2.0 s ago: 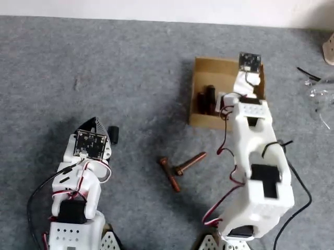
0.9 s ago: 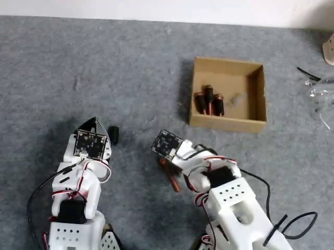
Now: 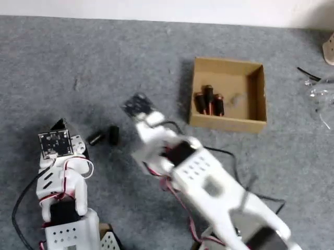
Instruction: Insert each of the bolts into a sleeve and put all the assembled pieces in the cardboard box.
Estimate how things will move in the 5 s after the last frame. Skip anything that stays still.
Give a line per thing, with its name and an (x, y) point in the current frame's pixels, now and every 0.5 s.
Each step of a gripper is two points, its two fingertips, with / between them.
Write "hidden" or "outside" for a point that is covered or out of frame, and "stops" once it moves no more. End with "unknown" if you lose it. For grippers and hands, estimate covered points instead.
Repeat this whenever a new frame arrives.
black sleeve: (113, 135) hidden hidden hidden hidden hidden hidden hidden (232, 146) (233, 144) (237, 143)
left gripper: (62, 119)/(65, 119) (58, 118)/(61, 119) (58, 118)/(61, 119) (58, 118)/(61, 119) (58, 118)/(61, 119) (58, 118)/(61, 119) (58, 118)/(61, 119) (66, 118)/(69, 118) (86, 117)/(89, 117) (97, 115)/(100, 116) (167, 155)/(171, 162)
right gripper: (143, 147)/(156, 139) (108, 132)/(125, 129) (108, 135)/(122, 132) (108, 135)/(118, 133) (116, 135)/(126, 133) (148, 130)/(157, 128) (179, 125)/(189, 123) (205, 128)/(216, 127) (222, 143)/(234, 144) (226, 143)/(239, 145) (230, 142)/(243, 144)

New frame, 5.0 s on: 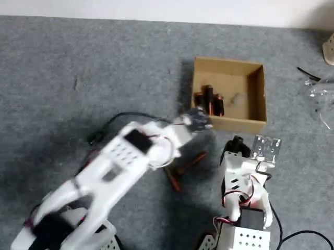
copper bolt: (190, 164) hidden hidden (183, 156) (161, 151) (125, 142) (117, 137) (117, 133) stops
copper bolt: (169, 174) (169, 174) (167, 175) (165, 177) (163, 177) stops
left gripper: (167, 155)/(171, 162) (181, 160)/(187, 172) (179, 157)/(183, 167) (177, 154)/(180, 162) (153, 148)/(155, 155) (116, 139)/(117, 147) (108, 134)/(110, 147) (108, 131)/(112, 148) (101, 118)/(120, 123) (111, 123)/(134, 122) (106, 139)/(121, 132)

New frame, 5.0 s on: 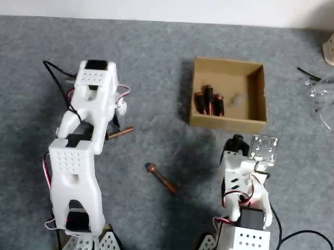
black sleeve: (237, 142) (237, 142) (237, 142) (237, 142) (237, 142) (236, 142) (236, 142) (233, 141) (231, 141) stops
black sleeve: (96, 137) (96, 137) (96, 137) (90, 136) (81, 133) (76, 132) stops
copper bolt: (117, 133) (118, 139) (116, 144) (112, 137) (108, 122) (106, 113) (106, 113) (106, 113) (104, 112) (91, 99) (75, 68)
left gripper: (106, 139)/(121, 132) (109, 145)/(124, 138) (112, 152)/(127, 147) (109, 148)/(124, 143) (101, 136)/(116, 129) (97, 124)/(109, 114) (99, 123)/(109, 110) (99, 123)/(107, 109) (96, 120)/(102, 107) (81, 100)/(87, 92) (63, 62)/(72, 55)
right gripper: (230, 140)/(243, 142) (230, 140)/(243, 142) (230, 140)/(243, 142) (230, 140)/(243, 142) (229, 140)/(242, 142) (229, 140)/(242, 142) (229, 140)/(242, 142) (226, 140)/(239, 141) (224, 140)/(237, 141) stops

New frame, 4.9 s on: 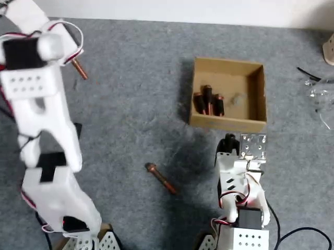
black sleeve: (230, 141) (230, 141) (230, 141) (226, 141) (218, 141) (181, 133) (167, 134) (167, 140) (166, 142) stops
copper bolt: (75, 63) (79, 89) (83, 115) (94, 130) (117, 130) (115, 129) (122, 120) (134, 106) (160, 118) (159, 120) (157, 121)
left gripper: (63, 56)/(71, 50) (66, 83)/(76, 77) (70, 109)/(81, 104) (83, 125)/(94, 121) (110, 125)/(121, 122) (107, 124)/(118, 120) (112, 116)/(124, 113) (121, 106)/(134, 102) (151, 111)/(164, 111) (148, 113)/(162, 113) (147, 113)/(160, 113)
right gripper: (223, 140)/(236, 141) (223, 140)/(236, 141) (223, 140)/(236, 141) (219, 140)/(232, 140) (211, 141)/(224, 140) (175, 134)/(187, 129) (160, 134)/(172, 128) (161, 140)/(172, 133) (160, 141)/(171, 135) stops

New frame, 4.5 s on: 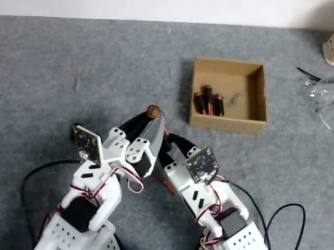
copper bolt: (159, 120) (157, 121) (155, 121) (153, 121) (157, 126) (161, 131) (163, 136) (164, 139) (165, 140) (168, 141) (171, 142)
left gripper: (148, 113)/(162, 113) (147, 113)/(160, 113) (145, 113)/(158, 112) (144, 113)/(156, 111) (148, 118)/(160, 116) (152, 123)/(164, 121) (154, 128)/(165, 127) (154, 131)/(166, 129) (155, 129)/(167, 129) (150, 127)/(173, 131) (128, 117)/(152, 122)

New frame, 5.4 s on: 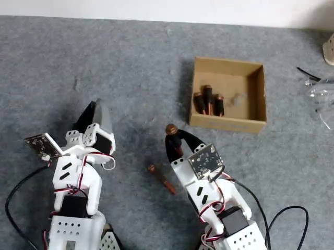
black sleeve: (175, 139) (186, 135) (196, 131) (196, 137) hidden hidden hidden hidden hidden hidden (238, 102)
copper bolt: (175, 140) (186, 135) (196, 132) (197, 138) (208, 118) (219, 97) (226, 85) hidden hidden hidden (237, 105)
left gripper: (94, 102)/(100, 100) (85, 122)/(88, 122) (88, 117)/(91, 118) (86, 115)/(88, 116) stops
right gripper: (168, 137)/(179, 131) (179, 132)/(191, 127) (188, 129)/(200, 124) (189, 134)/(201, 130) (202, 115)/(213, 113) (214, 96)/(226, 96) (224, 89)/(236, 91) (231, 100)/(242, 103) (229, 100)/(243, 103) (212, 104)/(226, 105) (162, 148)/(171, 141)

